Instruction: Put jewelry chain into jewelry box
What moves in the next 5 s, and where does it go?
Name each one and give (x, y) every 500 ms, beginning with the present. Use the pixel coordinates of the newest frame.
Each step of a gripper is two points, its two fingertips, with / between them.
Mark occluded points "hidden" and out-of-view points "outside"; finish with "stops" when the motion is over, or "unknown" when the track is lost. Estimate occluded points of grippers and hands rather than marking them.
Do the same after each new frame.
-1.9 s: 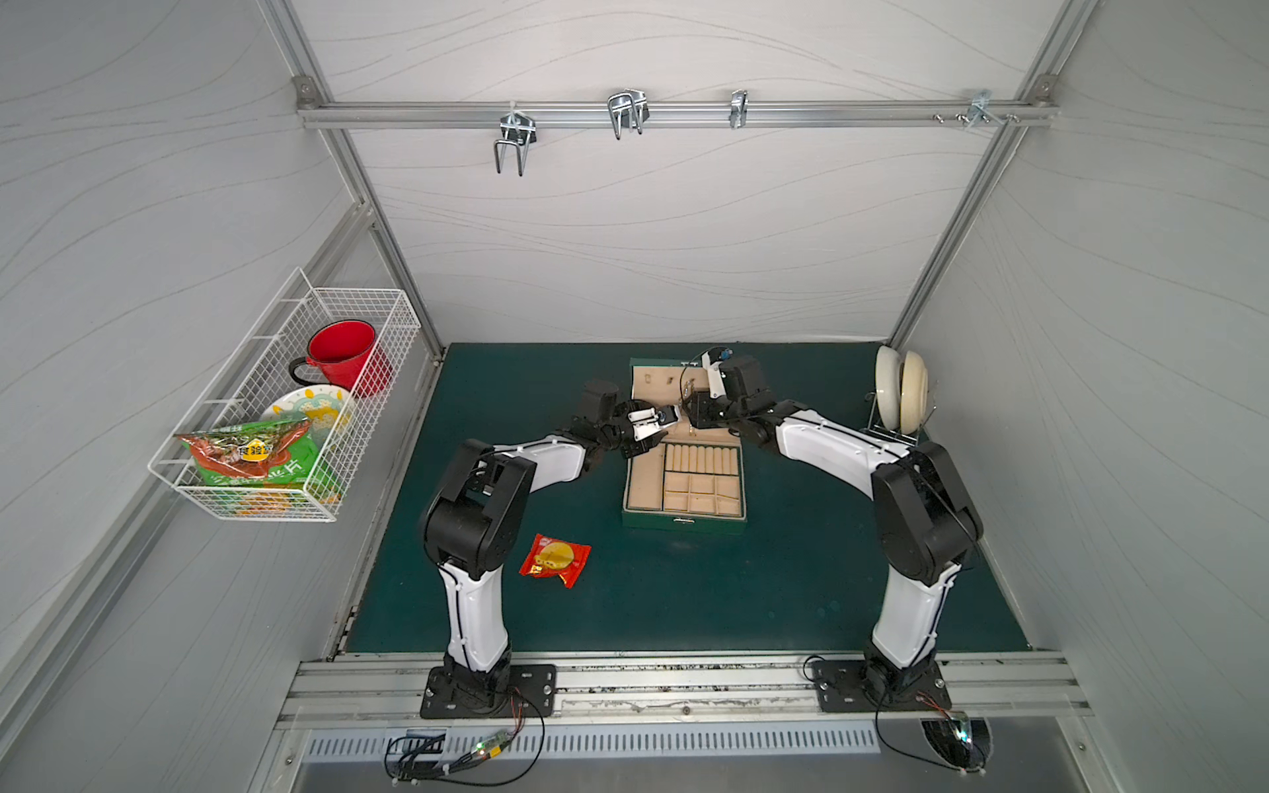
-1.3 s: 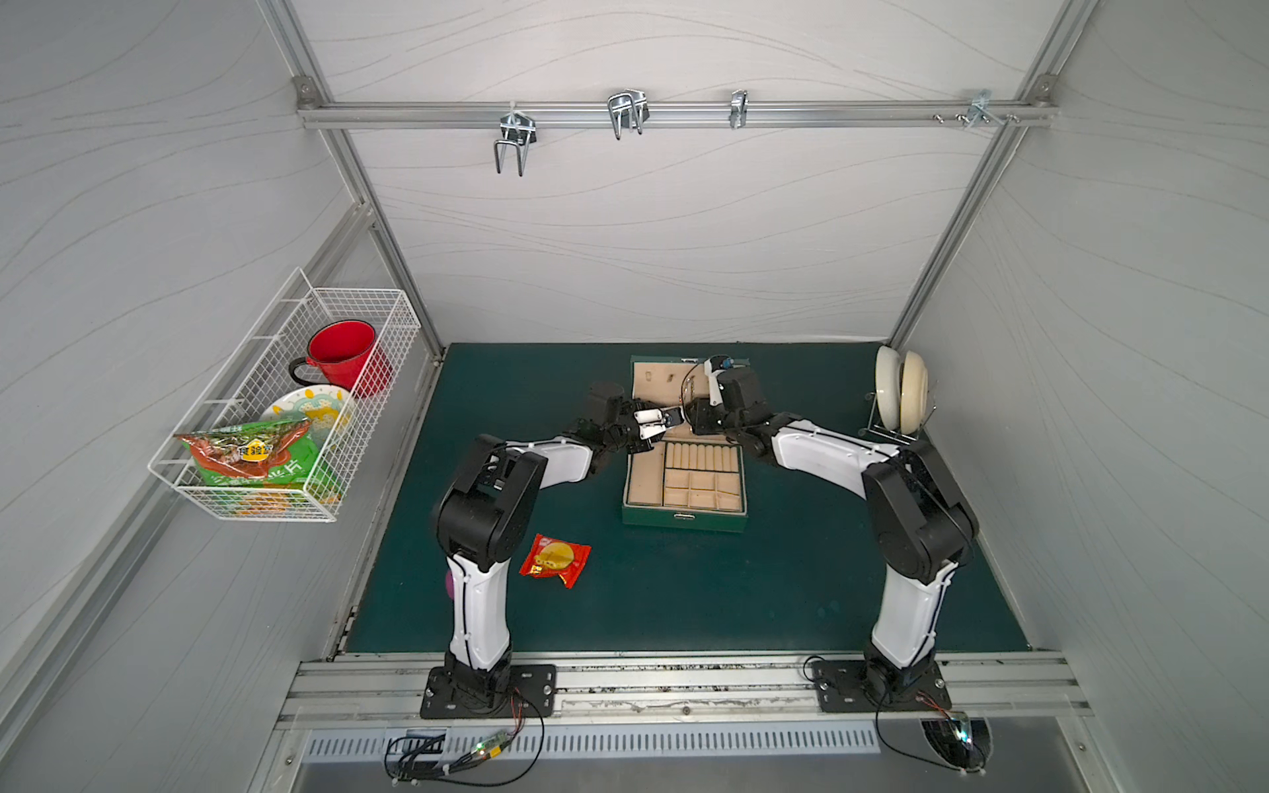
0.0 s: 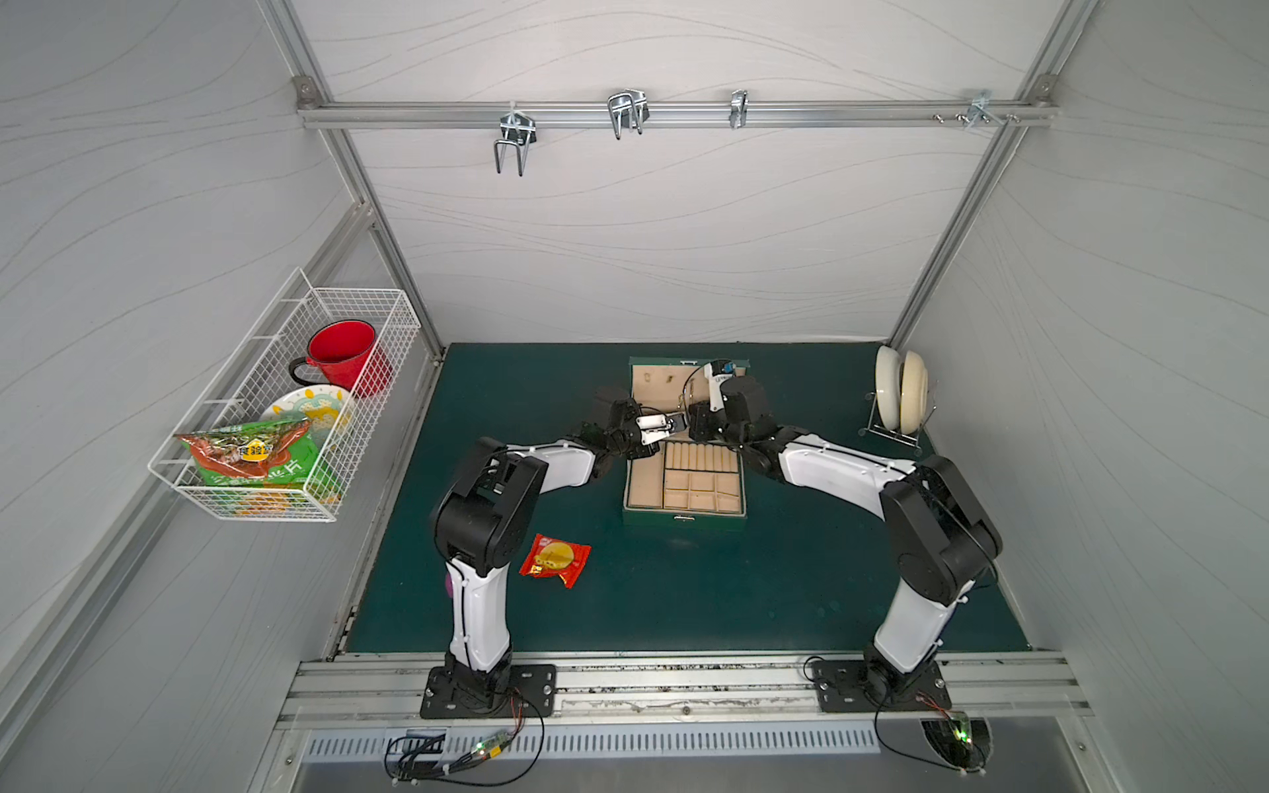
left gripper: (684, 426)/(682, 418) (684, 428)/(682, 420) (684, 430)/(682, 422) (682, 428)/(678, 420) (682, 427)/(678, 419) (682, 426)/(678, 418) (682, 424)/(678, 416) (680, 418)/(676, 410) (657, 452)/(660, 435) (634, 486)/(644, 460) (629, 504)/(638, 481)

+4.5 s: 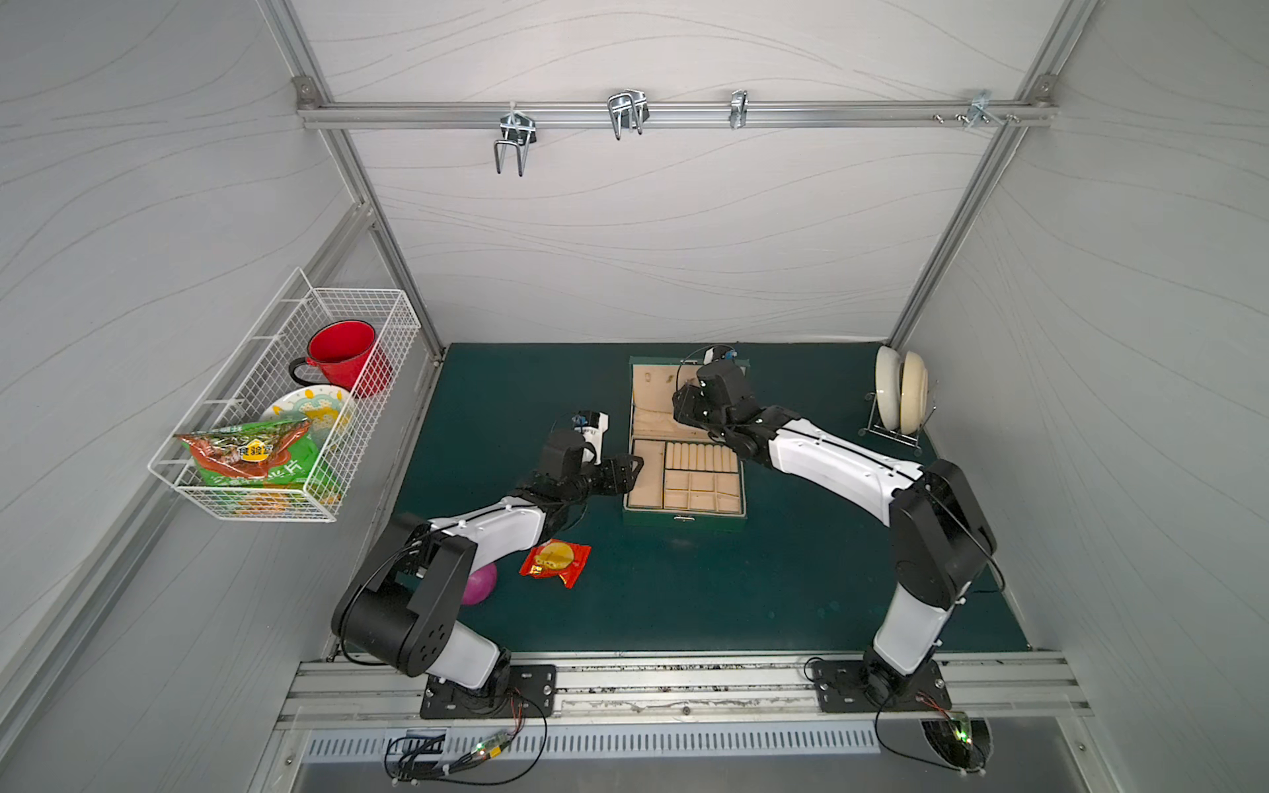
left gripper: (634, 486)/(644, 460) (629, 504)/(638, 481) (629, 512)/(638, 490) (629, 513)/(638, 491) (629, 513)/(638, 492) (629, 513)/(638, 492) (629, 513)/(638, 492) (629, 513)/(638, 492) (629, 513)/(638, 492) (634, 513)/(645, 490) (616, 491)/(624, 463)
right gripper: (674, 406)/(676, 397) (669, 418)/(671, 408) (666, 421)/(668, 411) (665, 422)/(667, 412) (665, 422)/(667, 412) (669, 423)/(671, 414) (672, 426)/(674, 416) (674, 428)/(676, 418) (672, 434)/(674, 424) (690, 437)/(690, 419) (774, 441)/(777, 409)

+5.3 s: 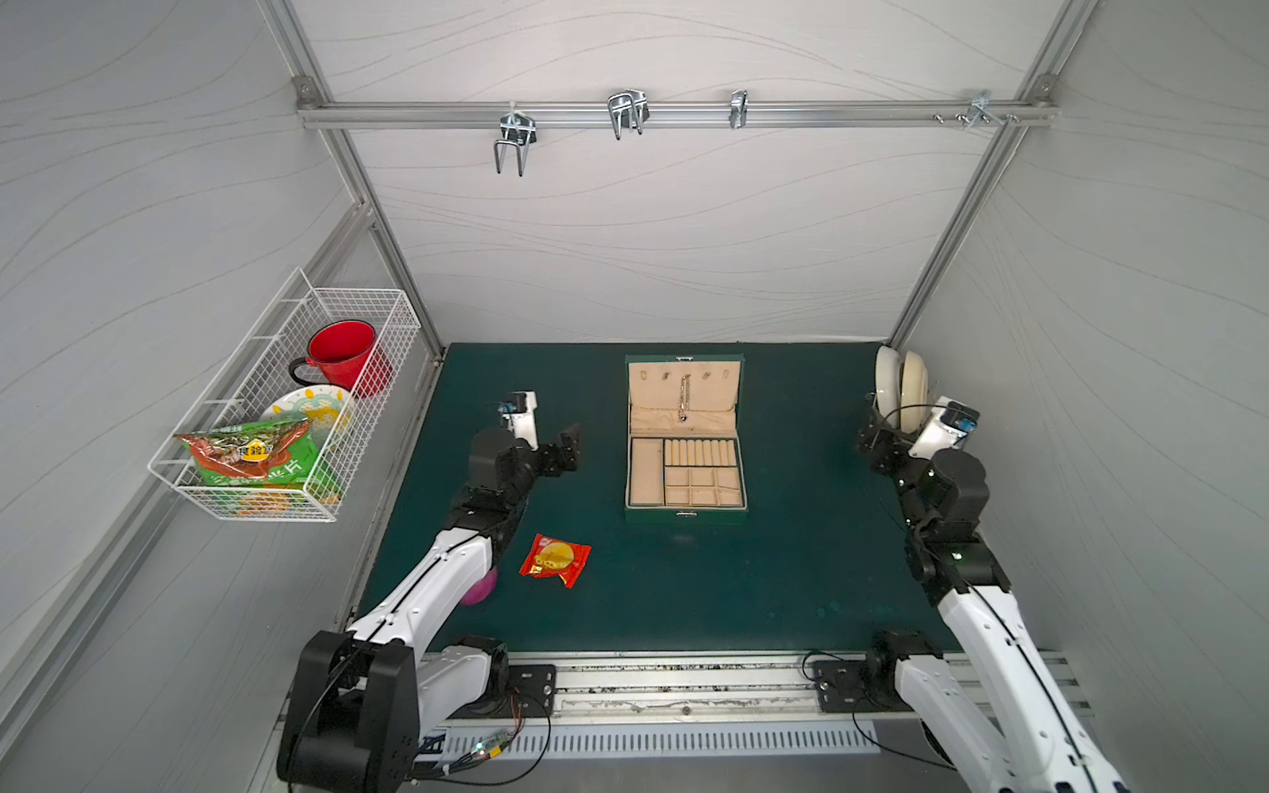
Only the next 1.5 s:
left gripper: (577, 458)/(579, 426) (551, 493)/(546, 468) (545, 487)/(540, 464) (545, 478)/(541, 456)
right gripper: (861, 440)/(872, 406) (836, 476)/(844, 453) (820, 474)/(825, 453) (811, 466)/(815, 446)

